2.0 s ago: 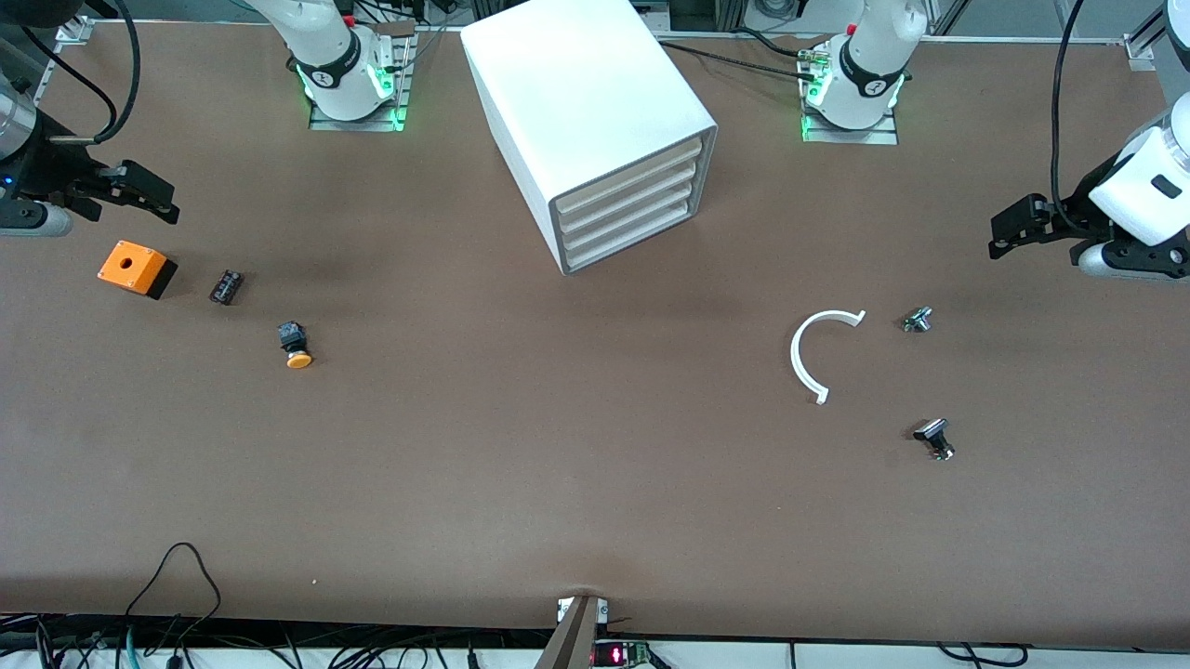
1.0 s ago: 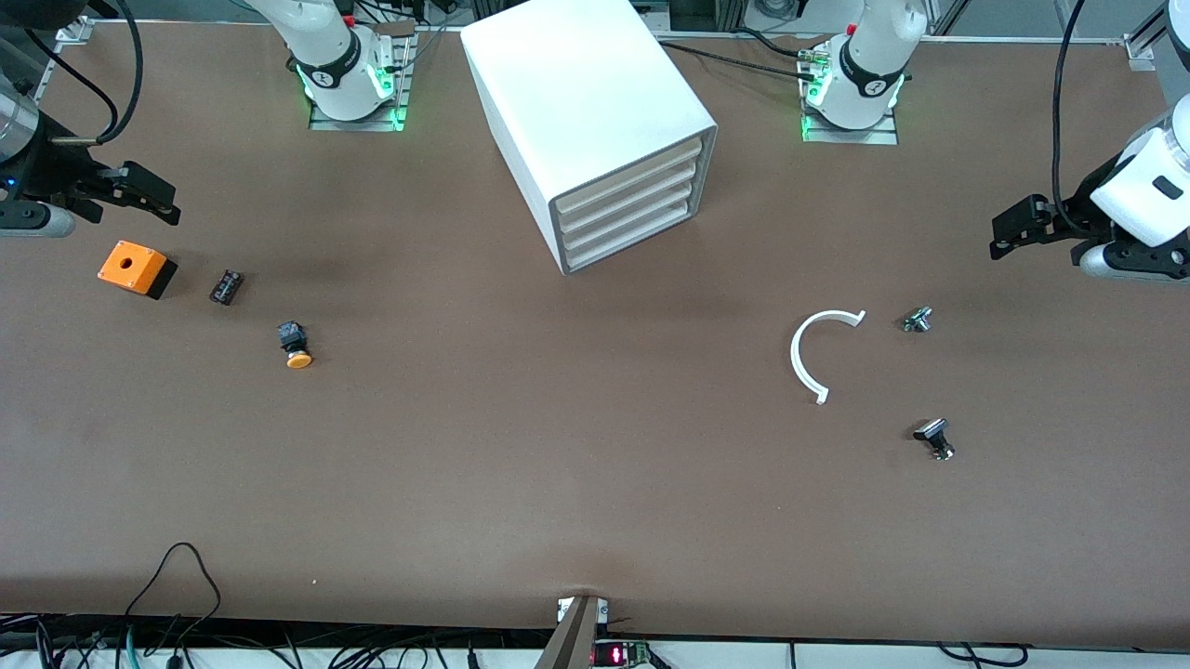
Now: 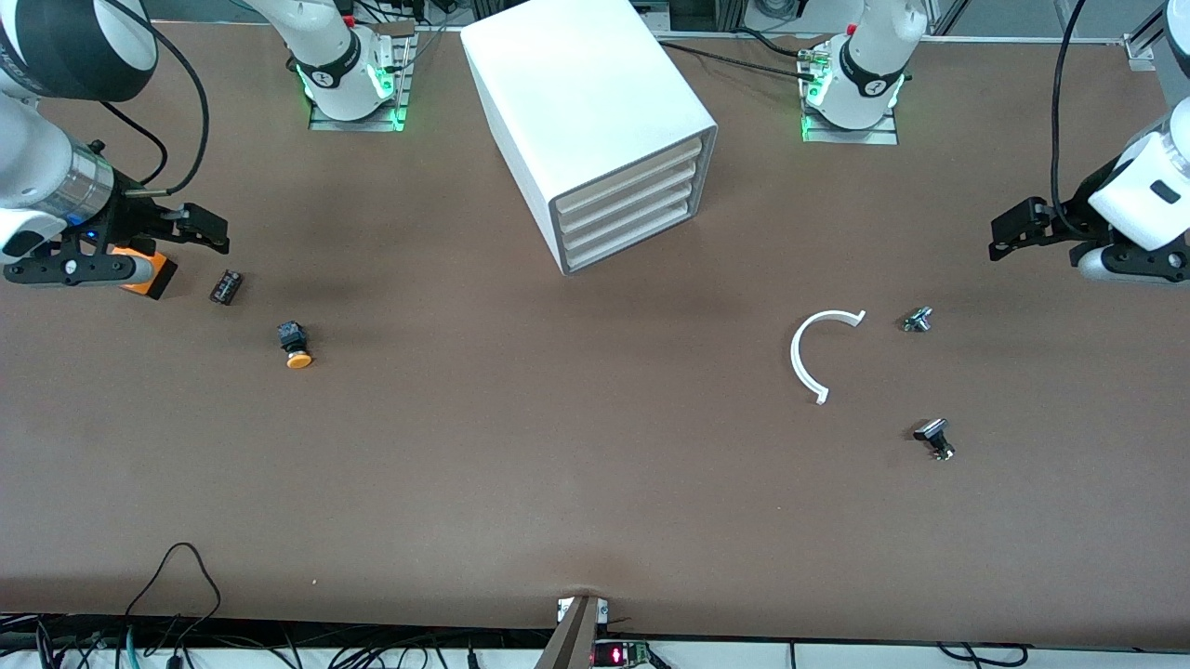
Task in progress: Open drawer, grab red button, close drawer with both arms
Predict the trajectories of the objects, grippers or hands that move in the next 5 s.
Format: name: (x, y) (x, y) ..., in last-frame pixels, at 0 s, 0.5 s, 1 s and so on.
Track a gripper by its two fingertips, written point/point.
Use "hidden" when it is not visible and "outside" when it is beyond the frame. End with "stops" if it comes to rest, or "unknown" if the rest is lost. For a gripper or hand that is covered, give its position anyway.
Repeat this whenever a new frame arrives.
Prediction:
white drawer: (593, 134) (593, 134) (593, 134) (593, 134) (593, 134) (593, 134) (593, 134) (596, 138) (629, 187) (653, 226) (662, 242)
red push button: hidden hidden hidden hidden hidden hidden hidden hidden (645, 230) (660, 256) (669, 271)
robot's left gripper: (993, 254)/(1067, 260) (930, 269)/(996, 279) (813, 257)/(853, 271) (750, 234)/(772, 252) (689, 201)/(702, 220) (655, 183)/(667, 200) (641, 174)/(649, 185) (643, 179)/(645, 182) (679, 230)/(681, 233) (718, 289)/(724, 295) (735, 307)/(756, 328)
robot's right gripper: (155, 249)/(222, 247) (192, 274)/(257, 269) (204, 282)/(269, 275) (207, 283)/(272, 277) (212, 285)/(277, 277) (224, 293)/(290, 277) (306, 322)/(366, 297) (371, 329)/(429, 297) (412, 325)/(468, 288) (425, 333)/(480, 292) (522, 312)/(559, 263)

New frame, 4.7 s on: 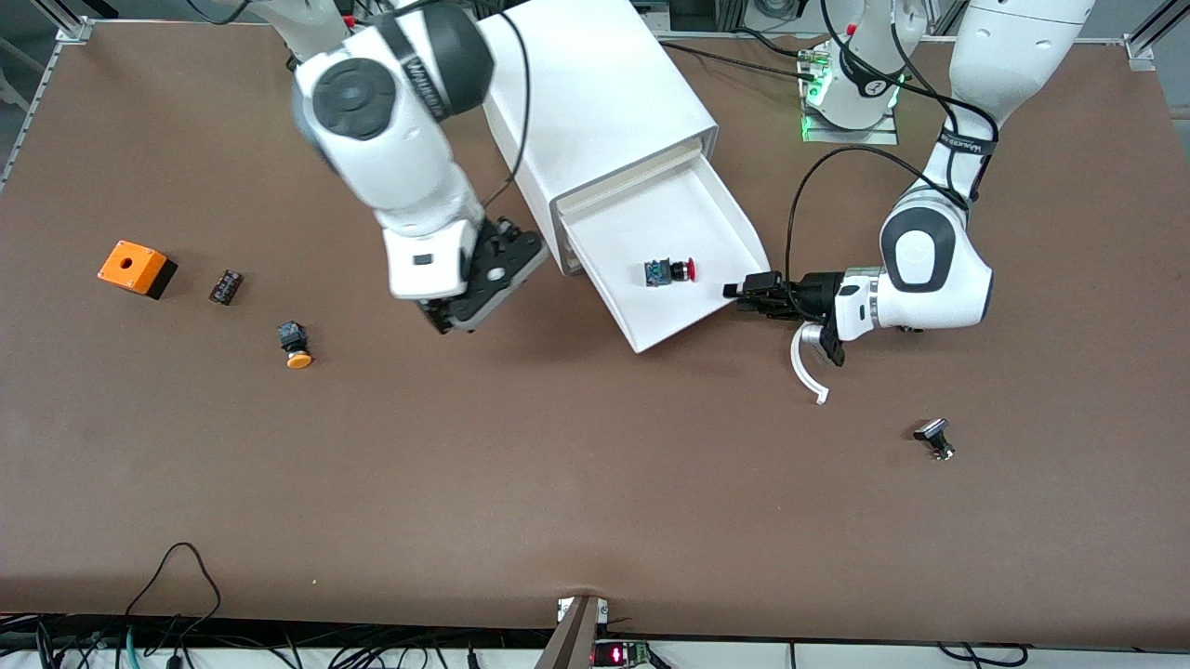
red push button: (669, 271) (669, 271) (669, 271) (669, 271) (669, 271) (669, 271) (669, 271) (670, 271) (669, 272) (628, 295) (579, 334)
robot's left gripper: (723, 292)/(735, 305) (766, 320)/(795, 350) (874, 334)/(922, 379) (999, 281)/(1063, 320) (1004, 255)/(1083, 271) (1006, 259)/(1083, 269) (1015, 254)/(1088, 263) (1003, 252)/(1076, 262) stops
robot's right gripper: (470, 328)/(517, 282) (552, 299)/(579, 247) (622, 262)/(625, 208) (651, 246)/(642, 195) (652, 285)/(645, 234) (661, 293)/(654, 244) (659, 295)/(652, 249) (662, 287)/(658, 267) (661, 288)/(659, 267) (609, 311)/(614, 288) (562, 343)/(577, 324)

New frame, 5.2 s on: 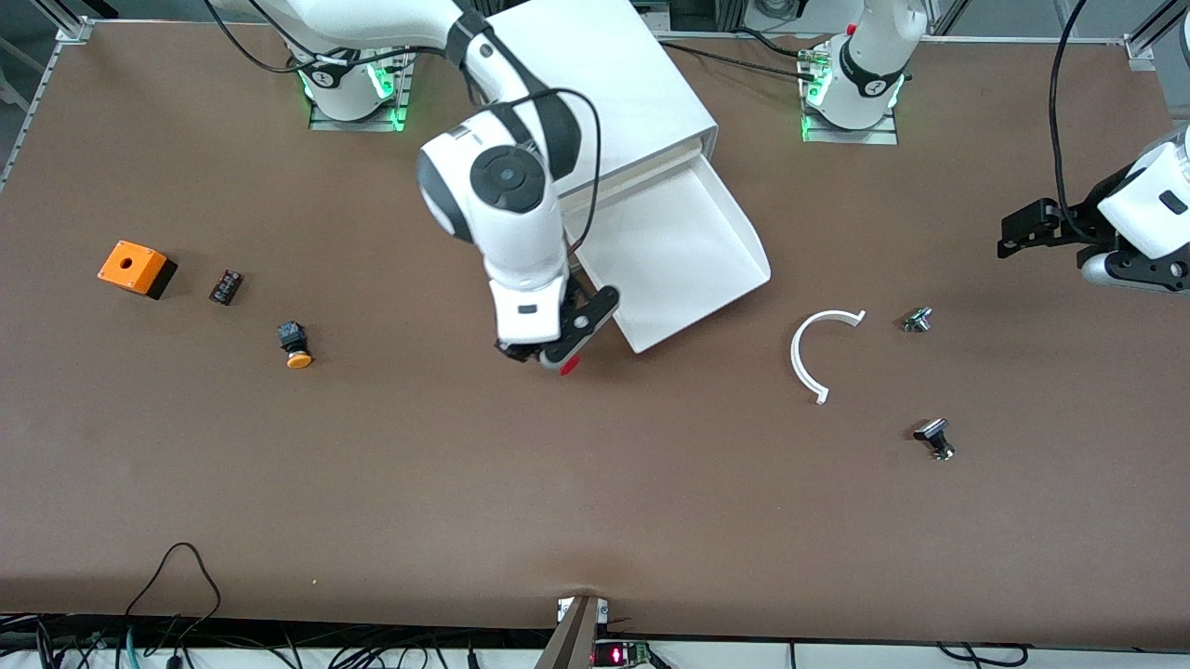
white drawer: (662, 242) (662, 242) (662, 242) (662, 242) (662, 242) (662, 242) (662, 242) (642, 211) (620, 177) (598, 143) (594, 137)
red push button: (560, 349) (462, 358) (401, 351) (380, 342) stops
robot's left gripper: (1001, 251)/(1074, 261) (989, 250)/(1063, 262) (977, 268)/(1048, 280) (962, 287)/(1028, 301) (895, 321)/(955, 316) (812, 352)/(865, 340) (746, 357)/(792, 343) (706, 326)/(752, 316) (652, 252)/(699, 251) (639, 213)/(686, 215) (648, 227)/(695, 226)
robot's right gripper: (535, 356)/(553, 339) (445, 367)/(467, 355) (389, 357)/(412, 350) (364, 336)/(385, 331) (365, 338)/(387, 332) (332, 359)/(384, 344) (290, 363)/(350, 347) (194, 343)/(263, 331) (95, 307)/(165, 304) (92, 281)/(161, 281) (73, 269)/(142, 275)

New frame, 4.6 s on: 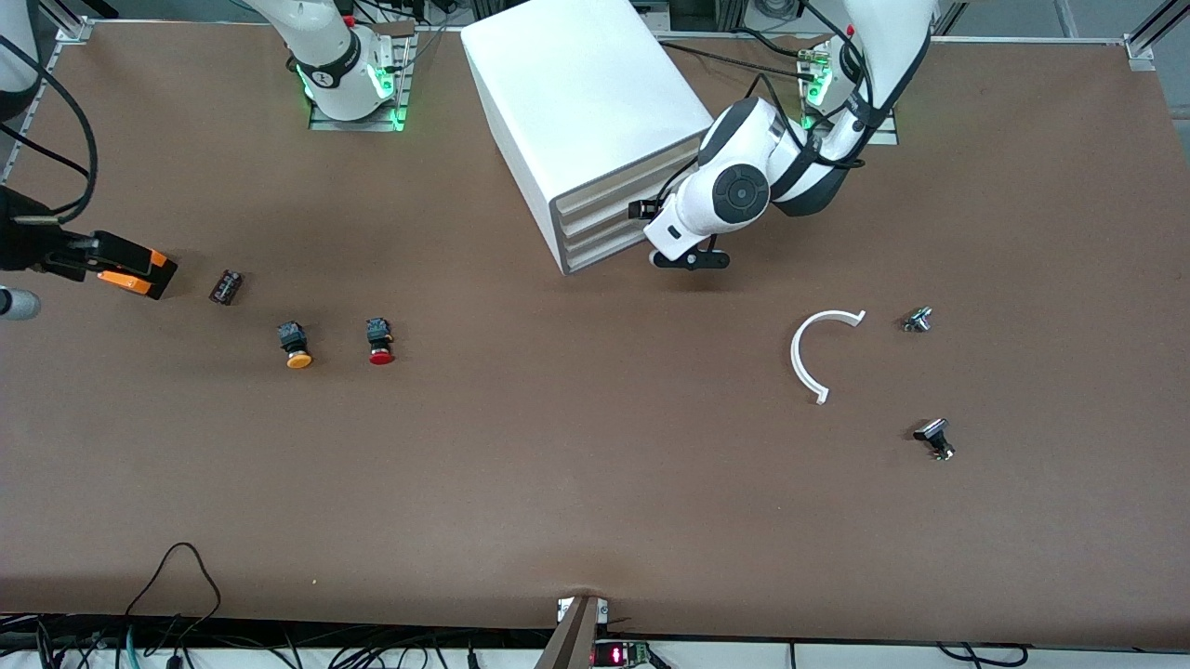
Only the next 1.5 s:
robot's left gripper: (640, 212)/(686, 213) (658, 245)/(705, 242) (786, 335)/(834, 322) (924, 267)/(993, 255)

